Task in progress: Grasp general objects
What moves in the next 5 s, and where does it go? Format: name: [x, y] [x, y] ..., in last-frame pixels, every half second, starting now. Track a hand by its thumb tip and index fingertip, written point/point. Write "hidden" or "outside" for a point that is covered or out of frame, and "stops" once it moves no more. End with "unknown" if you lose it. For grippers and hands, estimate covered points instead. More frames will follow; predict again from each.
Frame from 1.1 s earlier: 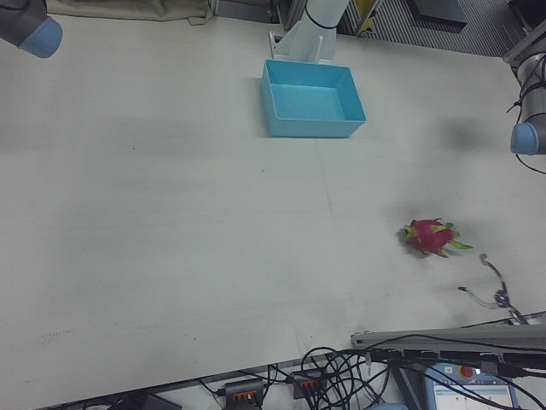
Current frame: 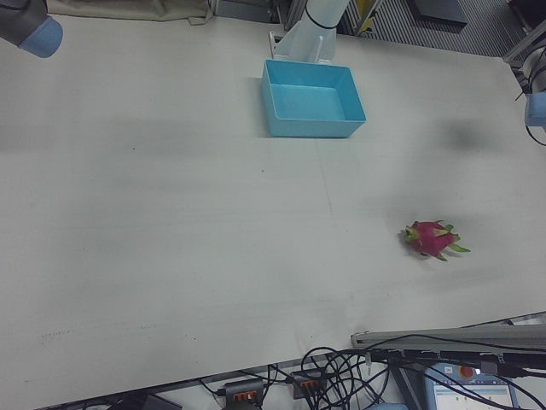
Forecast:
white robot hand: outside outside outside [427, 161]/[464, 223] [419, 177]/[457, 240] [411, 194]/[450, 256] [409, 204]/[447, 265] [409, 211]/[445, 271] [410, 217]/[442, 270] [412, 223]/[437, 262] [417, 218]/[437, 251]

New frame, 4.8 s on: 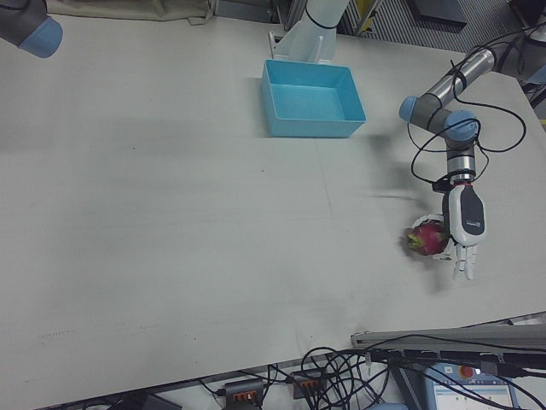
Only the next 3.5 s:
pink dragon fruit: [430, 238] [441, 215] [452, 192] [464, 168] [457, 132] [421, 86] [375, 38] [351, 31]
white robot hand: [413, 226]/[433, 257] [426, 198]/[444, 236] [439, 169]/[455, 215] [452, 141]/[465, 194] [454, 98]/[455, 159] [427, 52]/[413, 112] [392, 5]/[362, 60] [369, 1]/[337, 51]

